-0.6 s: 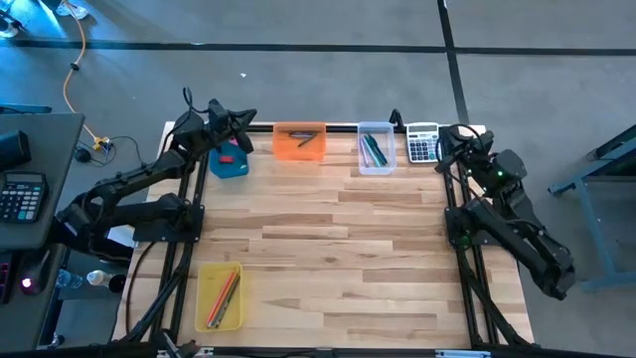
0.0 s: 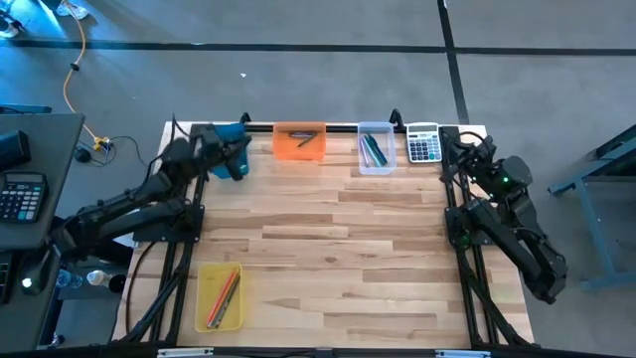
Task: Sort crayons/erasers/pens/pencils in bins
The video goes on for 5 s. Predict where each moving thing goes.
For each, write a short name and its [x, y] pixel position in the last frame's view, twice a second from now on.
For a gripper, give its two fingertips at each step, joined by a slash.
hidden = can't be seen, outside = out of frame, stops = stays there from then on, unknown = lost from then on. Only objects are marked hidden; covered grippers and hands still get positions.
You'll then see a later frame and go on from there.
robot's left gripper: [252, 137]/[252, 137] [256, 157]/[256, 157] [262, 178]/[262, 178] [257, 193]/[257, 193] [250, 192]/[250, 192] [249, 182]/[249, 182] stops
robot's right gripper: [441, 137]/[441, 137] [426, 142]/[426, 142] [411, 157]/[411, 157] [406, 168]/[406, 168] stops

